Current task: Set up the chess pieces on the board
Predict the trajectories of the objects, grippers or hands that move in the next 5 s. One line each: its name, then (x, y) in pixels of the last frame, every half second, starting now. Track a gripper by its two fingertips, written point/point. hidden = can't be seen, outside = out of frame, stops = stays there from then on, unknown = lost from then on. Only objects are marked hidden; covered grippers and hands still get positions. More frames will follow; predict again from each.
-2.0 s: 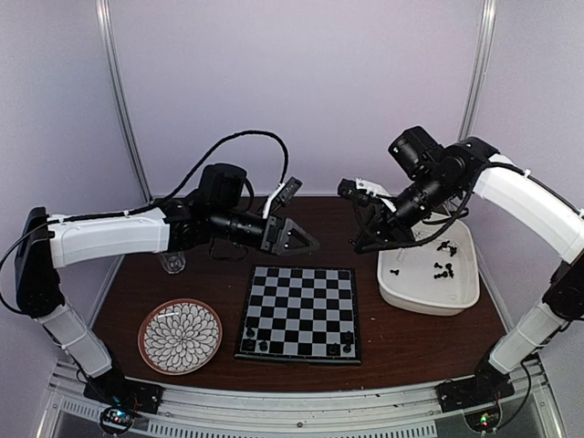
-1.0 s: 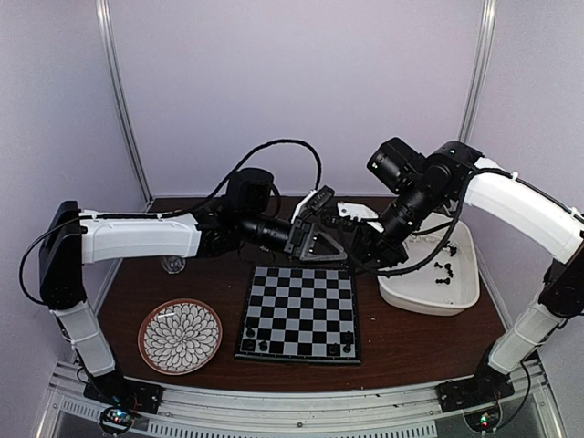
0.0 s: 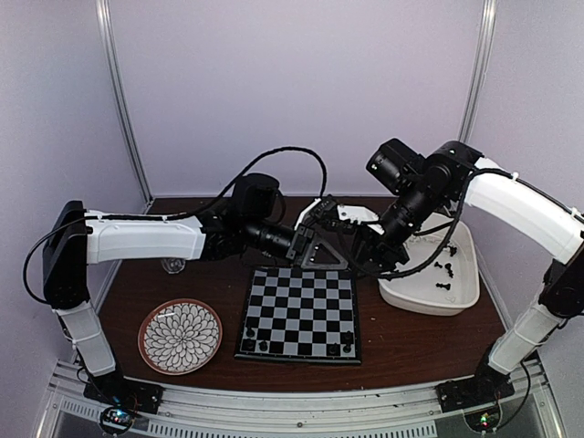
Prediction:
black chess pawn: (349, 267) hidden hidden hidden hidden hidden hidden hidden (260, 326) (262, 334) (263, 335)
left gripper: (348, 266)/(348, 264) (308, 290)/(310, 288) (268, 314)/(272, 313) (250, 328)/(255, 327) (252, 333)/(258, 332) (253, 333)/(258, 333) (253, 334)/(258, 333) (253, 335)/(258, 334) (255, 328)/(261, 327) (259, 335)/(265, 333) (261, 336)/(267, 334)
right gripper: (356, 275)/(350, 262) (371, 263)/(368, 253) (387, 251)/(385, 244) (394, 246)/(392, 241) stops

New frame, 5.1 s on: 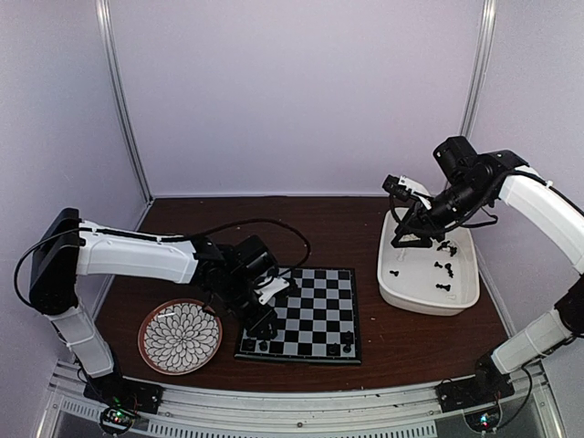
left gripper: (261, 337)/(267, 334) (261, 337)/(267, 335) (260, 337)/(267, 334) (259, 336)/(267, 334) (257, 335)/(267, 332) (250, 334)/(262, 329) (247, 334)/(259, 329) (248, 334)/(257, 330) (248, 334)/(254, 332) (247, 327)/(253, 326) (246, 320)/(252, 319)

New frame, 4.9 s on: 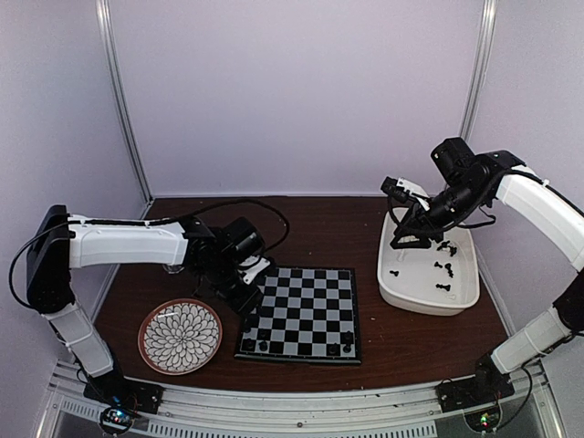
black chess bishop: (248, 322) (250, 330) (250, 332) (250, 332) (250, 332) (250, 332) (250, 332) (250, 332) (250, 331) (270, 325) (287, 327)
left gripper: (245, 317)/(251, 316) (247, 328)/(254, 327) (247, 331)/(255, 329) (245, 321)/(256, 318) (243, 313)/(256, 307) (241, 317)/(254, 313) (242, 330)/(255, 328) (245, 330)/(253, 328) (245, 328)/(252, 326) (266, 322)/(271, 320) (283, 324)/(286, 320)

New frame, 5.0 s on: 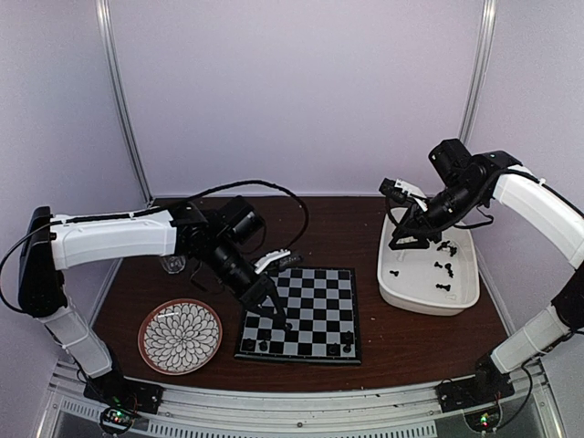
black chess bishop: (287, 327) (281, 343) (276, 345) stops
left gripper: (283, 324)/(287, 320) (277, 340)/(283, 338) (272, 343)/(278, 341) (272, 345)/(278, 343) (270, 345)/(281, 342) (270, 325)/(286, 321) (278, 295)/(294, 288) (279, 277)/(294, 270) stops
right gripper: (392, 249)/(390, 244) (392, 249)/(390, 244) (392, 249)/(390, 244) (392, 250)/(390, 244) (392, 251)/(390, 245) (393, 251)/(390, 245) (404, 240)/(401, 235) (419, 243)/(416, 238) (426, 257)/(423, 251) (435, 260)/(431, 255) (437, 264)/(432, 260)

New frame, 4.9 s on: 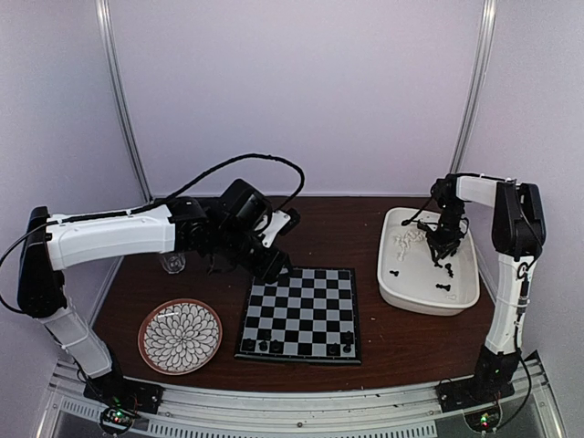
black chess pawn: (438, 266) (438, 266) (439, 267) (438, 269) (438, 268) (434, 254) (390, 190) (362, 157) (355, 154) stops
left gripper: (276, 280)/(292, 273) (276, 281)/(292, 274) (276, 283)/(291, 276) (276, 286)/(292, 279) (277, 286)/(293, 280) (283, 282)/(297, 275) (331, 237)/(342, 227) (360, 195)/(357, 186) (365, 174)/(354, 167) (362, 170)/(354, 164) (359, 165)/(354, 161)
right gripper: (437, 264)/(433, 259) (437, 266)/(432, 262) (438, 269)/(432, 266) (438, 270)/(434, 269) (437, 269)/(434, 267) (433, 254)/(430, 252) (390, 188)/(390, 184) (363, 155)/(363, 150) (356, 153)/(356, 148) stops

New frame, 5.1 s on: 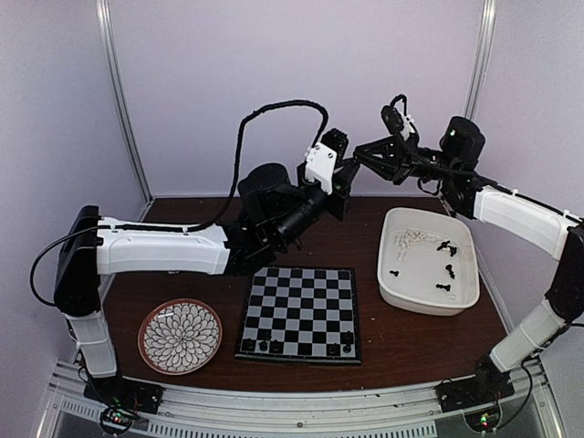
black chess pawn: (356, 159) (343, 177) (296, 231) (245, 298) (241, 325) (248, 330) stops
left gripper: (359, 163)/(354, 160) (345, 181)/(342, 177) (294, 234)/(295, 230) (242, 297)/(247, 296) (238, 323)/(244, 323) (245, 329)/(251, 329) (245, 331)/(251, 331) (244, 331)/(252, 331) (246, 326)/(256, 326) (264, 295)/(274, 292) (281, 265)/(293, 259)
right gripper: (355, 156)/(355, 151) (365, 168)/(363, 156) (393, 181)/(390, 171) (404, 191)/(401, 183) (404, 194)/(401, 187) (404, 195)/(401, 188) (404, 195)/(401, 188) (404, 195)/(401, 188) (404, 199)/(401, 192) (403, 228)/(400, 222) (403, 257)/(399, 251)

